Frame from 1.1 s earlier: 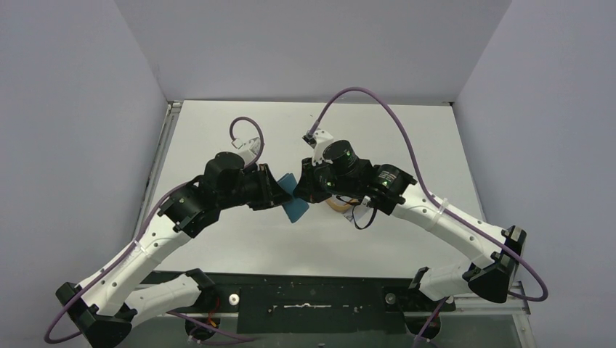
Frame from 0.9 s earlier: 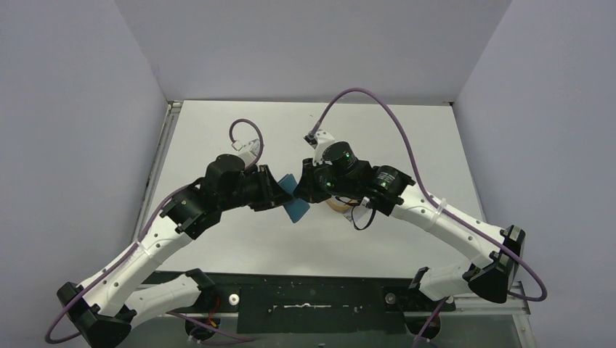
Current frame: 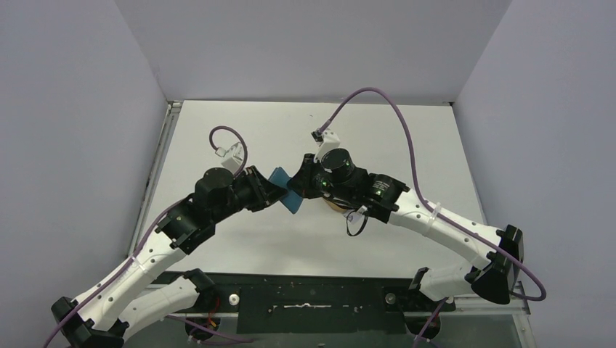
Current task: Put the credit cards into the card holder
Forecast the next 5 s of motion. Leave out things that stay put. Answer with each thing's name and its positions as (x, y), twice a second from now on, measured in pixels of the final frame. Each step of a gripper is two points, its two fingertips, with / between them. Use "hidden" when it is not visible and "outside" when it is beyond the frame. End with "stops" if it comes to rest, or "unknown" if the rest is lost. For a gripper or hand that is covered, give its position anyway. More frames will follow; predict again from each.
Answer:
blue card holder: (285, 190) (283, 189) (287, 197) (296, 214) (305, 224) (308, 219) (311, 217) (313, 214) (302, 218) (294, 220) (294, 216)
robot's left gripper: (287, 192)/(289, 191) (285, 190)/(287, 189) (284, 199)/(286, 199) (292, 213)/(294, 214) (307, 223)/(308, 223) (305, 220)/(305, 221) (304, 221)/(304, 222) (280, 209)/(291, 217) (249, 224)/(268, 223) (239, 233)/(260, 229) (237, 235)/(259, 231)
robot's right gripper: (287, 186)/(287, 186) (283, 184)/(283, 184) (267, 189)/(285, 185) (316, 205)/(339, 193) (334, 227)/(358, 218) (314, 229)/(328, 220) (311, 225)/(313, 224) (341, 211)/(344, 210) (309, 224)/(312, 223) (291, 221)/(293, 222) (289, 219)/(299, 223)

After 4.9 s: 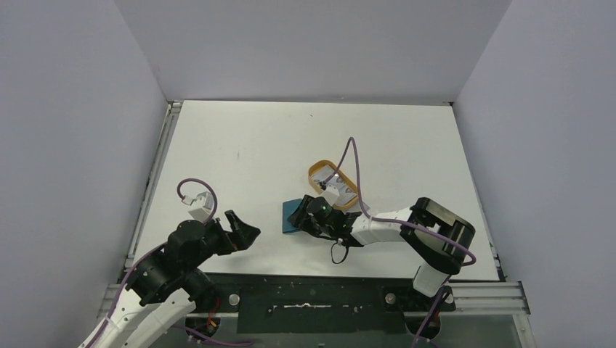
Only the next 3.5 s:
robot's left gripper: (238, 235)/(259, 230) (234, 234)/(257, 231) (234, 234)/(257, 231) (229, 232)/(254, 228) (229, 232)/(255, 224) (218, 207)/(248, 202) (201, 201)/(232, 197) (188, 162)/(222, 159)
robot's right gripper: (289, 219)/(298, 222) (291, 218)/(303, 222) (303, 220)/(315, 224) (301, 221)/(314, 224) (306, 219)/(326, 221) (365, 176)/(396, 181) (426, 177)/(460, 181) (407, 117)/(450, 120)

